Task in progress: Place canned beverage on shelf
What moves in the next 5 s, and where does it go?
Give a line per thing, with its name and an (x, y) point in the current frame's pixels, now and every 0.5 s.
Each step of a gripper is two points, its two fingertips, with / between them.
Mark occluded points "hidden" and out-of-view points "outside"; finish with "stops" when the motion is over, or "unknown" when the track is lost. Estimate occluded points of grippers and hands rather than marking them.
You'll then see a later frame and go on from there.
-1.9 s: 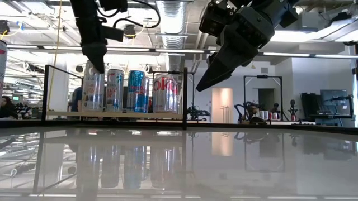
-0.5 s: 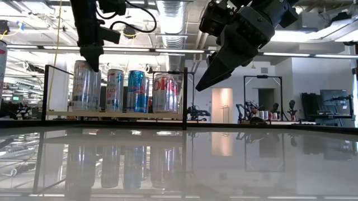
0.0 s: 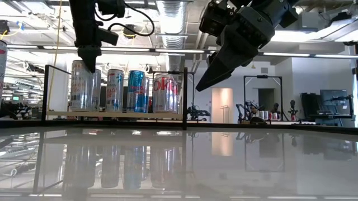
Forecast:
robot's left gripper: (95, 72)/(95, 72) (99, 79)/(99, 79) (96, 80)/(96, 80) (94, 83)/(94, 83) (96, 81)/(96, 81) (98, 47)/(98, 47) outside (38, 26)/(21, 11) (32, 45)/outside (14, 51)/outside (6, 50)/outside
robot's right gripper: (203, 84)/(196, 93) (203, 84)/(196, 93) (201, 84)/(196, 93) (202, 84)/(196, 94) (202, 85)/(196, 94) (202, 85)/(196, 94) (201, 84)/(196, 94) (201, 83)/(196, 94) (202, 83)/(196, 94) (202, 73)/(194, 86) (205, 72)/(195, 85)

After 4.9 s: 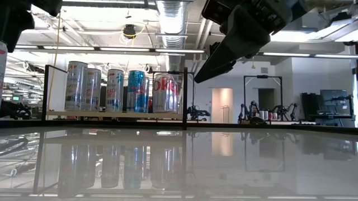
silver Celsius Peach Vibe can: (0, 85) (0, 85) (0, 85) (17, 81) (33, 81) (47, 86) (50, 88) (51, 88) (51, 88) (51, 88) (84, 77)
robot's left gripper: (9, 51)/outside outside outside outside (47, 53)/(32, 39) (65, 63)/(44, 54) (68, 65)/(42, 53) (65, 65)/(50, 53) (61, 64)/(57, 52) (63, 63)/(58, 55) (91, 44)/(84, 38)
robot's right gripper: (206, 72)/(195, 85) (205, 72)/(195, 85) (205, 72)/(194, 85) (201, 74)/(193, 86) (194, 72)/(188, 83) stops

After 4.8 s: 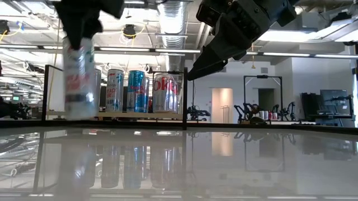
silver Celsius Peach Vibe can: (79, 78) (91, 77) (101, 78) (100, 85) stops
robot's left gripper: (84, 56)/(77, 50) (101, 51)/(96, 46) (103, 63)/(100, 60) (104, 70)/(101, 67) (105, 69)/(101, 68) (114, 47)/(112, 41) (92, 44)/(88, 38) (93, 62)/(93, 61) (95, 70)/(95, 70) (99, 71)/(99, 71) (119, 31)/(119, 31)
robot's right gripper: (193, 71)/(187, 82) (192, 73)/(186, 82) (186, 78)/(184, 85) (186, 77)/(183, 84) (186, 77)/(183, 84) (186, 77)/(183, 84) (185, 75)/(183, 83) (183, 74)/(181, 81) (185, 78)/(182, 83) (185, 78)/(182, 82) (191, 64)/(186, 72)

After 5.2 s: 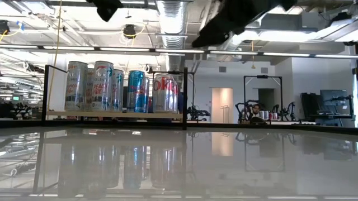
robot's left gripper: (123, 7)/(123, 7) (107, 10)/(107, 10) (94, 31)/(94, 31) (92, 36)/(92, 36) (92, 43)/(92, 43) (95, 58)/(95, 58) stops
robot's right gripper: (198, 41)/(192, 51) (224, 18)/(219, 29) (254, 39)/(254, 40) (270, 59)/(270, 59) (274, 64)/(273, 66) (276, 76)/(275, 78) (279, 84)/(277, 86) stops

